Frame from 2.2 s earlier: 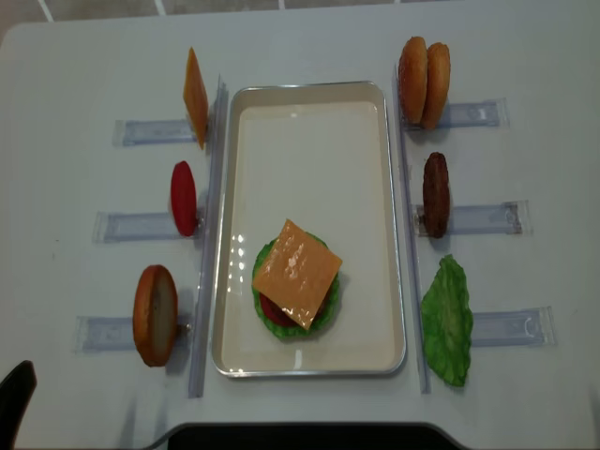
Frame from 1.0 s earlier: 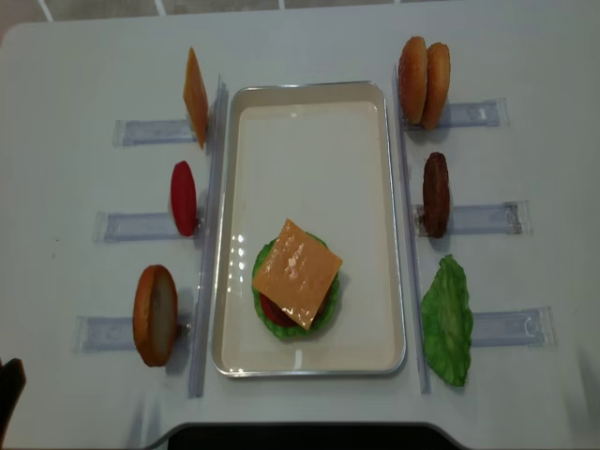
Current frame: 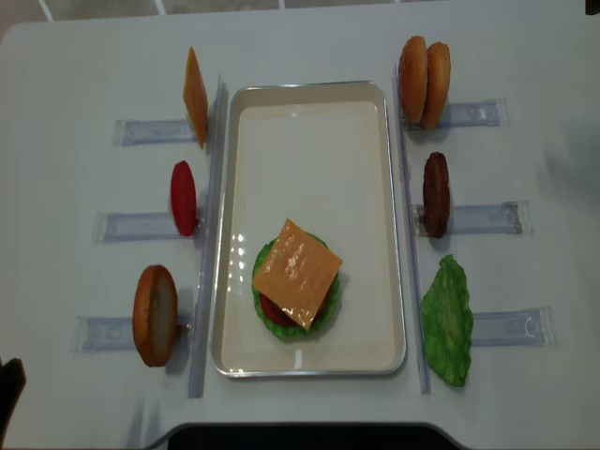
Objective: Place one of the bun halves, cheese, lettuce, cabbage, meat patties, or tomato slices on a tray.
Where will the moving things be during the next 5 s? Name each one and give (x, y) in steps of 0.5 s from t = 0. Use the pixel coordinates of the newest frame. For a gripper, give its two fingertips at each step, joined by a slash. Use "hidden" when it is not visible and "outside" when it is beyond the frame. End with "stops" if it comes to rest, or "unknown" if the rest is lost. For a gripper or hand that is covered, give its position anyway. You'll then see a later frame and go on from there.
right gripper: (588, 13)/(598, 12) outside outside outside (414, 16)/(463, 19) (402, 25)/(449, 27) (390, 49)/(435, 49) (389, 53)/(434, 53) (385, 54)/(429, 55) (388, 59)/(426, 59) (393, 66)/(425, 64)

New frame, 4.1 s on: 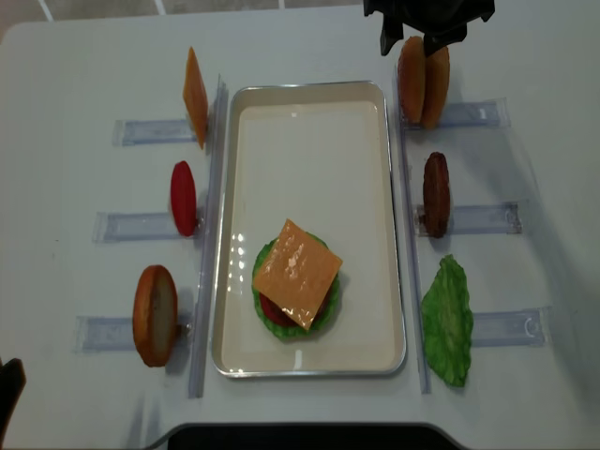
sesame top bun: (412, 80) (411, 80) (410, 80) (410, 79) (414, 66) (410, 45) (385, 46) (343, 88) (303, 139) (270, 179) (249, 223)
right gripper: (383, 54)/(427, 55) (389, 61)/(426, 60) (394, 68)/(424, 65) (399, 71)/(424, 68) (402, 55)/(429, 52) (398, 30)/(426, 28) (372, 28)/(402, 27) (331, 70)/(363, 71) (294, 119)/(325, 126) (264, 160)/(293, 171) (244, 205)/(273, 214)

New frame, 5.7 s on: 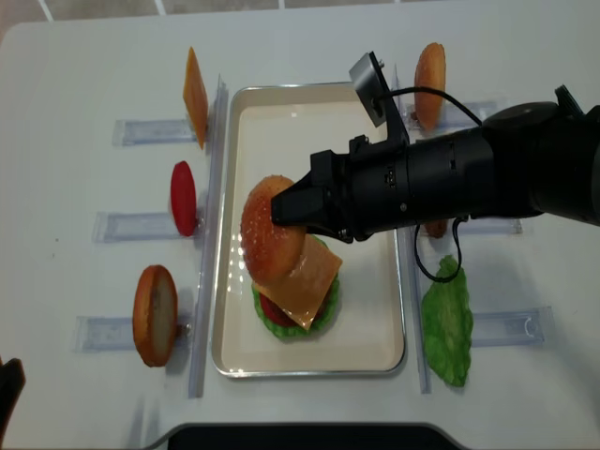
sesame top bun: (273, 230) (284, 225) (284, 229) (280, 242) (280, 260) (283, 261) (283, 261) (283, 261) (283, 261) (286, 261) (292, 264)
right gripper: (273, 211)/(300, 223) (282, 209)/(309, 221) (282, 213)/(308, 225) (277, 226)/(304, 236) (276, 242)/(303, 252) (279, 244)/(307, 253) (279, 244)/(307, 253) (279, 244)/(307, 253) (279, 243)/(307, 253) (278, 242)/(309, 256) (279, 245)/(313, 260)

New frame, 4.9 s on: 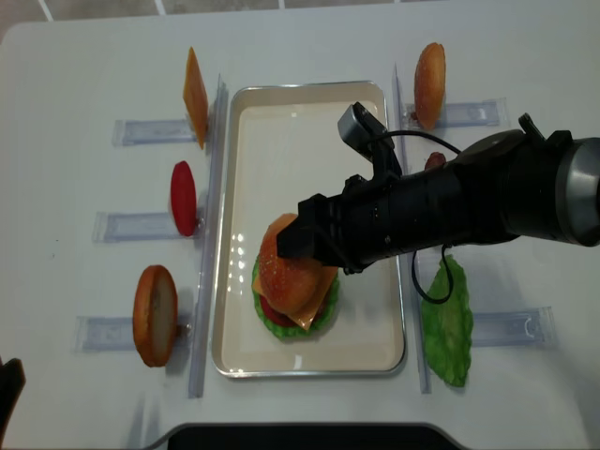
right gripper: (278, 245)/(312, 260) (284, 248)/(317, 263) (290, 242)/(322, 257) (295, 223)/(328, 241) (306, 232)/(337, 246) (329, 199)/(360, 211) (401, 197)/(438, 222) outside outside outside outside

